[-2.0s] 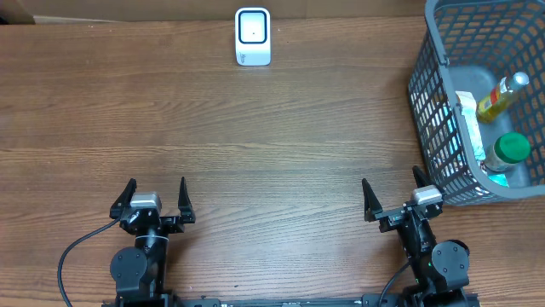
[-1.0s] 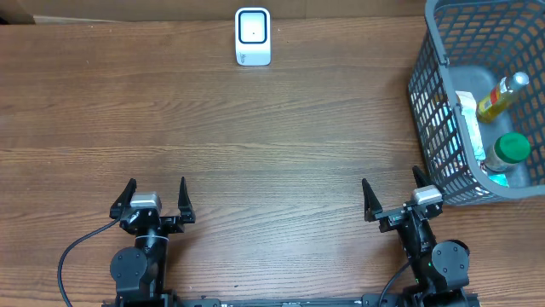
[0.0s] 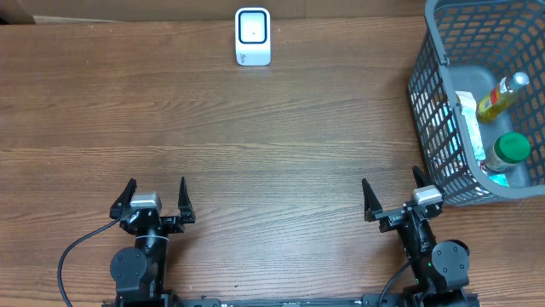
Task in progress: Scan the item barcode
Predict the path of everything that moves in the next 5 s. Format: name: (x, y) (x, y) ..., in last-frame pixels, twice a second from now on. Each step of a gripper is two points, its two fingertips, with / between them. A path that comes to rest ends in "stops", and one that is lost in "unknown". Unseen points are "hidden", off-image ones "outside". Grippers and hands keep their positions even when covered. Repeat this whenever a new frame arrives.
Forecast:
robot's right gripper: (366, 181)/(410, 168) (366, 181)/(411, 168) (366, 180)/(410, 167) (401, 181)/(457, 163) (488, 158)/outside (460, 91)/outside (446, 101)/(526, 81) (440, 107)/(517, 86) stops

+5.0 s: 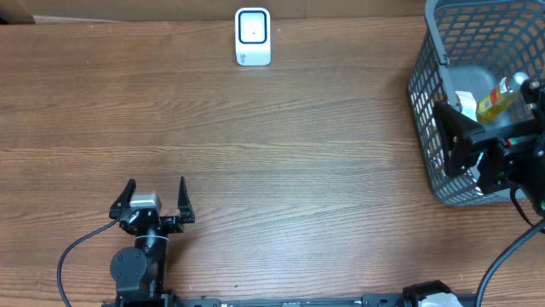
robot's right gripper: (439, 107)/(516, 85) (439, 107)/(516, 86) (439, 107)/(516, 85) (439, 107)/(516, 85) (439, 107)/(516, 85) (439, 107)/(516, 86) (441, 106)/(520, 86) (437, 153)/(508, 136) (429, 154)/(498, 134) (436, 92)/(495, 72) (475, 34)/(525, 46)

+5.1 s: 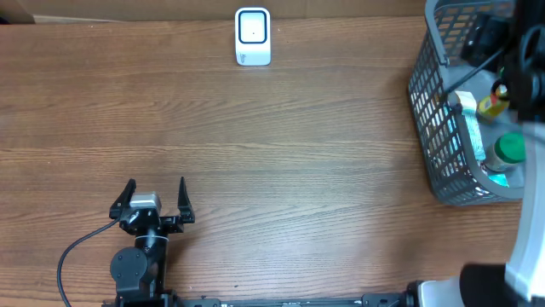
green-lidded jar: (508, 152) (508, 152) (508, 152) (508, 152) (508, 152) (506, 152) (496, 117) (480, 59) (391, 51) (324, 109) (293, 131)
robot's right gripper: (487, 35)/(537, 49) (539, 53)/outside (525, 85)/outside (508, 113)/outside (495, 132)/(533, 159) (497, 141)/(522, 160) (507, 125)/(532, 144) (509, 56)/(540, 76) (370, 54)/(401, 60) (314, 109)/(341, 115) (284, 136)/(313, 145)

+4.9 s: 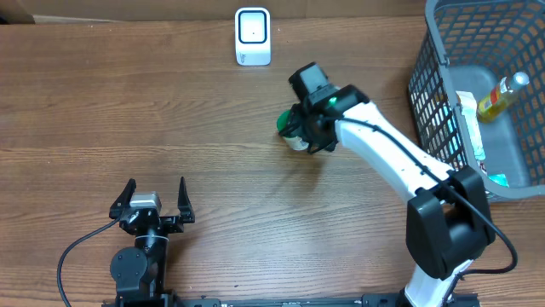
green-lidded jar: (293, 130) (294, 131) (295, 132) (295, 132) (292, 135) (288, 138) (292, 135) (292, 133) (288, 135) (264, 145) (263, 145)
robot's right gripper: (290, 132)/(316, 141) (285, 129)/(322, 135) (274, 121)/(310, 102) (280, 135)/(310, 113) (288, 133)/(309, 125) (267, 145)/(306, 147) (281, 127)/(319, 124) (276, 128)/(306, 123) (274, 132)/(301, 128) (250, 153)/(279, 142) (242, 138)/(281, 140)

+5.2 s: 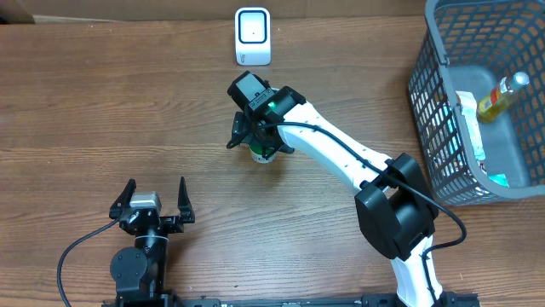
green-lidded jar: (263, 145) (262, 145) (262, 145) (263, 145) (263, 145) (265, 147) (264, 154) (263, 157) stops
robot's right gripper: (243, 137)/(279, 144) (246, 132)/(279, 147) (250, 134)/(280, 148) (252, 133)/(282, 147) (255, 134)/(281, 146) (259, 138)/(280, 146) (254, 150)/(276, 149) (252, 155)/(274, 149) (244, 158)/(275, 152) (249, 156)/(273, 154) (249, 156)/(273, 153)

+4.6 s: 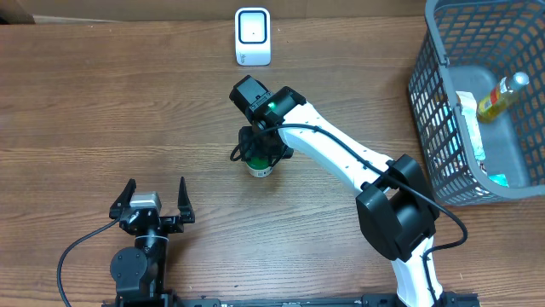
robot's right gripper: (249, 156)/(273, 154) (249, 155)/(273, 152) (246, 153)/(280, 148) (252, 87)/(296, 85) outside/(479, 18) (467, 60)/(509, 85) (462, 100)/(506, 119) (472, 88)/(516, 108) (495, 56)/(541, 77) (509, 62)/outside (511, 68)/outside

